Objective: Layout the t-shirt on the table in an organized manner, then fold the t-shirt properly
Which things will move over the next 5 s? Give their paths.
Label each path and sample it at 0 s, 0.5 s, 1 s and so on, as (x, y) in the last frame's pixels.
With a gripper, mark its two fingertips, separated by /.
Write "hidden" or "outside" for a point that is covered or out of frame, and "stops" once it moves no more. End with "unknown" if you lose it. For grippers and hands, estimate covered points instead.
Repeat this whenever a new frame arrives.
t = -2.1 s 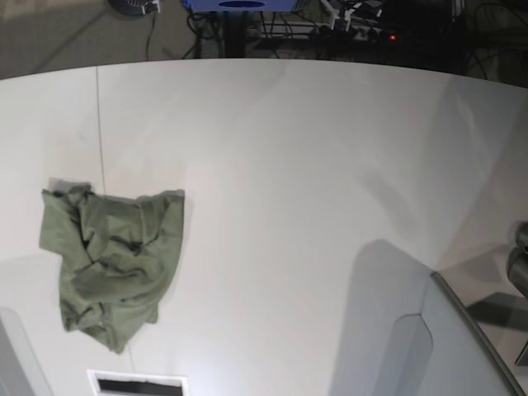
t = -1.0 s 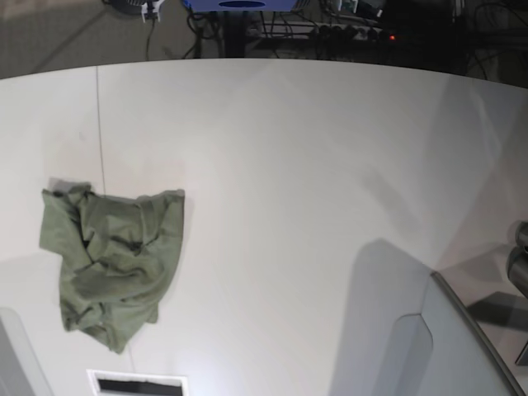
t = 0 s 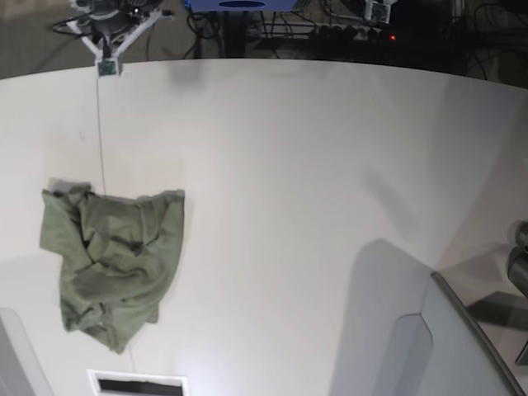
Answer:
green t-shirt: (114, 257) (114, 257) (114, 257) (114, 257) (114, 253) (117, 236) (130, 223) (132, 221) (132, 221) (151, 225) (173, 233)
robot's left gripper: (362, 18)/(362, 18) (391, 166)/(391, 166) (390, 166)/(390, 166) (393, 164)/(393, 164) (395, 162)/(395, 162) (397, 169)/(397, 169) (410, 169)/(410, 169) (409, 165)/(409, 165) (406, 159)/(406, 159) (406, 159)/(406, 159) (480, 169)/(480, 169)
robot's right gripper: (133, 49)/(133, 49) (131, 264)/(79, 259) (87, 305)/(48, 299) (107, 297)/(75, 293) (77, 293)/(76, 293) (179, 130)/(179, 130) (235, 128)/(220, 131) (129, 253)/(100, 246) (113, 258)/(94, 250) (141, 272)/(139, 272) (367, 235)/(364, 235)

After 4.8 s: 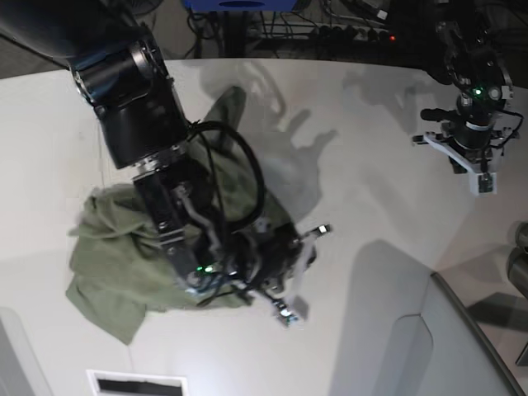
green t-shirt: (180, 231) (162, 236) (145, 241) (148, 260) (132, 237) (93, 200) (83, 194) (83, 194) (83, 194) (87, 192) (91, 190)
robot's left gripper: (455, 171)/(455, 171) (482, 167)/(481, 167) (449, 178)/(449, 178) (450, 176)/(450, 176) (449, 174)/(449, 174) (442, 176)/(442, 176) (443, 177)/(443, 177) (438, 174)/(438, 174) (435, 171)/(435, 171) stops
robot's right gripper: (304, 261)/(302, 262) (194, 340)/(192, 339) (16, 207)/(15, 205) (190, 319)/(188, 319) (32, 213)/(31, 212) outside outside (47, 224)/(32, 220) (131, 237)/(93, 243) (122, 237)/(117, 237) (159, 168)/(158, 168)

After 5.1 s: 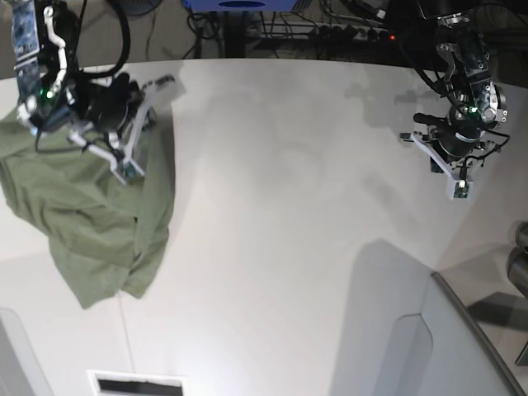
green t-shirt: (92, 190) (97, 178) (98, 175) (98, 174) (97, 177) (74, 183) (74, 183) (74, 183) (85, 182) (130, 174) (162, 159)
robot's left gripper: (435, 171)/(435, 171) (437, 183)/(437, 183) (411, 176)/(411, 176) (415, 172)/(415, 172) (413, 171)/(413, 171) (412, 164)/(412, 164) (412, 157)/(412, 157) (414, 158)/(414, 158) (414, 160)/(414, 160) (417, 163)/(417, 163) (416, 169)/(416, 169)
robot's right gripper: (163, 130)/(163, 130) (173, 106)/(158, 113) (102, 252)/(86, 254) (115, 239)/(92, 244) (58, 272)/(57, 272) outside (74, 255)/(50, 257) (146, 234)/(146, 234) (150, 226)/(150, 226) (283, 140)/(283, 140) (169, 200)/(169, 200)

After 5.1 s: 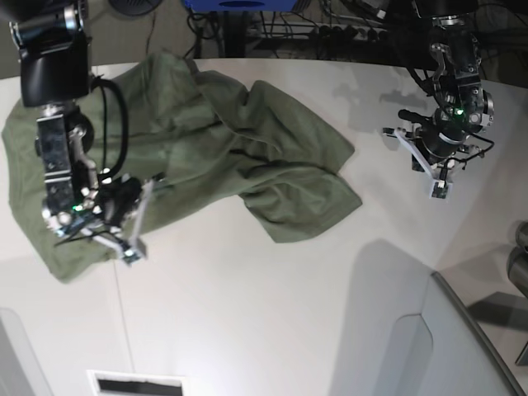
green t-shirt: (167, 157) (142, 172) (125, 181) (124, 181) (124, 181) (124, 181) (121, 190) (118, 201) stops
robot's left gripper: (417, 169)/(417, 169) (417, 167)/(417, 167) (432, 161)/(432, 161) (467, 122)/(467, 122) (464, 127)/(464, 127) (463, 127)/(462, 127) (462, 128)/(462, 128) (463, 127)/(463, 127) (447, 140)/(447, 140) stops
robot's right gripper: (151, 205)/(151, 205) (78, 225)/(78, 225) (151, 220)/(136, 224) (274, 196)/(256, 207) (286, 182)/(262, 206) (276, 200)/(260, 215) (244, 238)/(243, 239) (128, 316)/(100, 324) (220, 260)/(195, 273) (210, 252)/(187, 263) (199, 243)/(199, 243)

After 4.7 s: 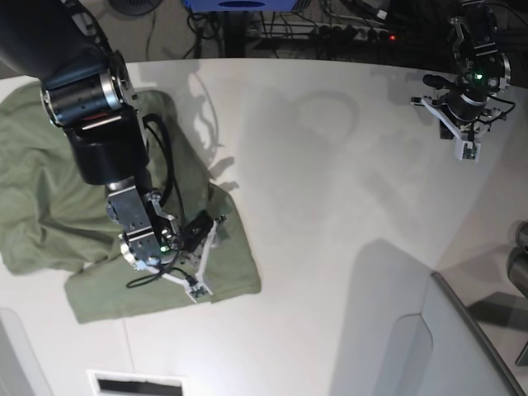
green t-shirt: (117, 204) (121, 199) (125, 195) (128, 191) (128, 191) (138, 191) (195, 172) (220, 161) (224, 165) (229, 172) (229, 172)
robot's left gripper: (446, 139)/(445, 139) (446, 139)/(446, 139) (446, 143)/(446, 143) (411, 180)/(411, 180) (237, 241)/(237, 241) (247, 224)/(247, 224) (365, 175)/(365, 175) (348, 249)/(348, 249) (345, 253)/(345, 253) (397, 258)/(397, 258) (389, 262)/(389, 262)
robot's right gripper: (214, 245)/(190, 256) (199, 241)/(198, 241) (275, 202)/(274, 202) (289, 144)/(278, 152) (129, 202)/(129, 202) (77, 178)/(77, 178) (78, 187)/(78, 187) (82, 234)/(82, 234) (63, 233)/(63, 233) (21, 246)/(21, 246) (83, 249)/(83, 249)

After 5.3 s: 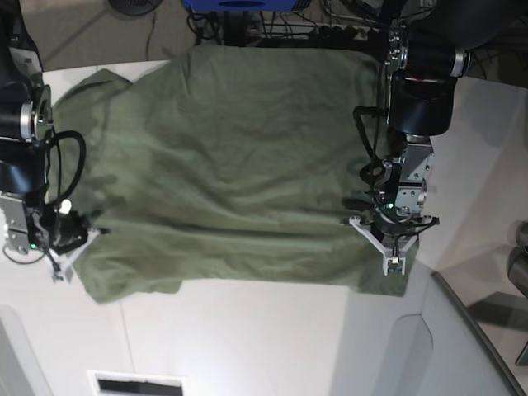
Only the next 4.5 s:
green t-shirt: (229, 172) (222, 175) (210, 177) (214, 177) (215, 182) (215, 191) (212, 193) (207, 197) stops
robot's left gripper: (386, 244)/(386, 244) (370, 262)/(370, 262) (355, 281)/(355, 281) (366, 205)/(366, 205) (373, 195)/(373, 195) (373, 244)/(372, 244) (367, 231)/(367, 231) (368, 222)/(368, 222) (352, 277)/(352, 277) (359, 252)/(359, 252)
robot's right gripper: (91, 236)/(91, 236) (56, 241)/(56, 241) (27, 275)/(27, 275) (75, 215)/(75, 215) (83, 206)/(83, 206) (76, 231)/(76, 231) (48, 213)/(48, 213) (54, 172)/(54, 172) (92, 158)/(79, 156) (72, 146)/(50, 130)

